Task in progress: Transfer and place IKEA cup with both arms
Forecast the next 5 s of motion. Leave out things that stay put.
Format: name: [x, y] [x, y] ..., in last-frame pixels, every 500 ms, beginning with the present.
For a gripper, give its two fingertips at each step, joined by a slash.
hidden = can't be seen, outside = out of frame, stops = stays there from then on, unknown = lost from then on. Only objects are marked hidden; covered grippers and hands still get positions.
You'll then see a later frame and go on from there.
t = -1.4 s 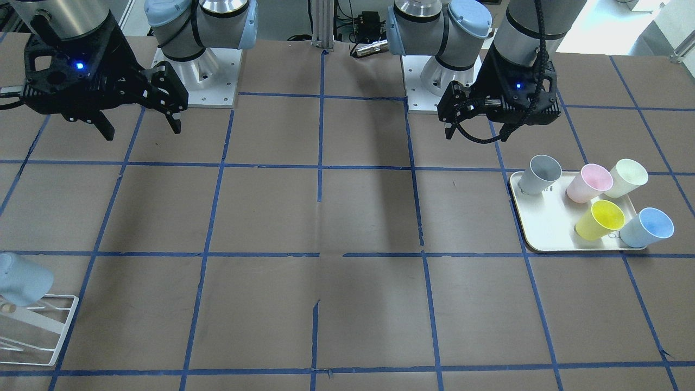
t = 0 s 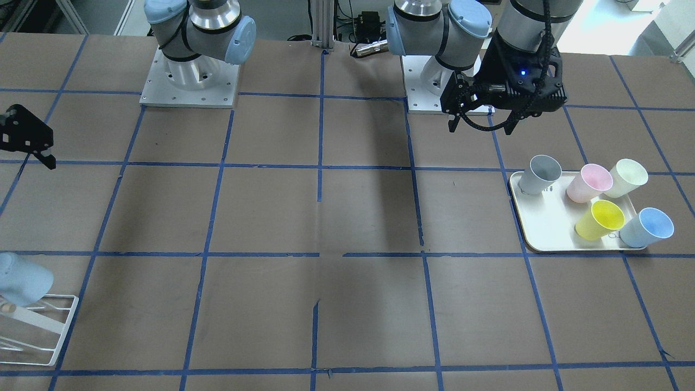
light blue cup: [21, 278] [21, 278] [21, 278] [21, 278] [20, 278] [18, 277] [16, 276] [9, 272] [34, 236] [62, 199] [105, 168]
robot's left gripper: [504, 132]/[453, 130] [503, 132]/[453, 130] [503, 132]/[453, 130] [506, 130]/[456, 128] [507, 129]/[456, 127] [508, 129]/[457, 127] [510, 129]/[459, 127] [511, 126]/[460, 125] [507, 126]/[457, 124] [470, 131]/[423, 120] [436, 133]/[400, 111]
robot's right gripper: [52, 163]/outside [37, 213]/outside [26, 237]/outside [29, 248]/outside [38, 255]/outside [40, 257]/outside [31, 262]/outside [19, 255]/outside [15, 215]/outside [69, 180]/[38, 198] [129, 145]/[113, 162]

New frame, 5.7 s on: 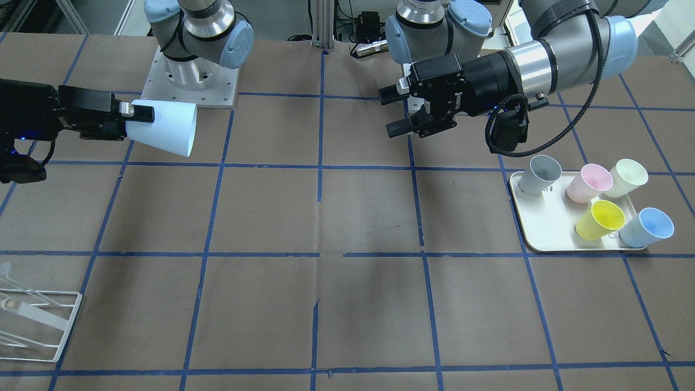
light blue cup: [163, 127] [195, 110] [227, 92] [267, 86] [294, 86] [306, 89] [307, 92] [308, 88] [319, 95] [350, 119] [399, 151]
robot's left gripper: [386, 130]/[379, 99] [353, 117]/[353, 73] [324, 110]/[323, 62] [315, 103]/[315, 52] [313, 97]/[314, 46] [310, 91]/[312, 45] [303, 71]/[303, 64] [303, 65]/[303, 63] [307, 67]/[307, 65] [337, 95]/[337, 94] [383, 143]/[382, 142]
robot's right gripper: [157, 114]/[158, 127] [177, 101]/[182, 114] [222, 80]/[221, 96] [262, 74]/[259, 91] [294, 73]/[288, 91] [301, 76]/[296, 94] [301, 77]/[296, 94] [300, 77]/[294, 96] [292, 80]/[286, 103] [260, 93]/[256, 117] [237, 110]/[214, 132]

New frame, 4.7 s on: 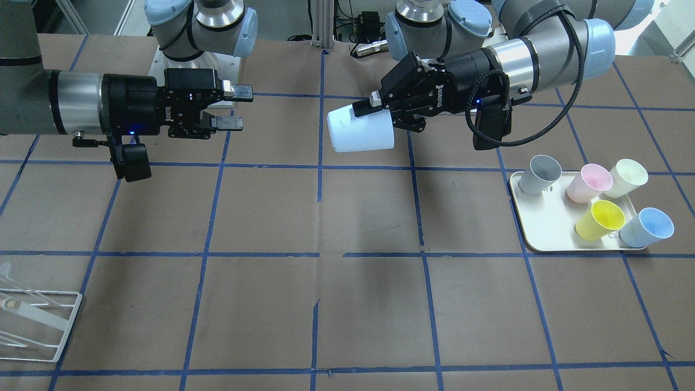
light blue cup: [361, 128] [419, 163] [499, 177] [531, 195] [544, 214] [552, 223] [552, 220] [552, 216] stops
robot's left gripper: [353, 113]/[353, 111] [403, 155]/[402, 154] [481, 171]/[479, 171] [541, 185]/[540, 185] [546, 209]/[545, 209] [547, 225]/[545, 225] [551, 221]/[550, 221] [543, 214]/[541, 214] [562, 213]/[535, 207] [597, 191]/[556, 184] [565, 162]/[518, 153]
robot's right gripper: [253, 95]/[244, 121] [226, 121]/[196, 140] [217, 151]/[172, 160] [226, 157]/[176, 160] [216, 162]/[161, 163] [212, 174]/[155, 175] stops

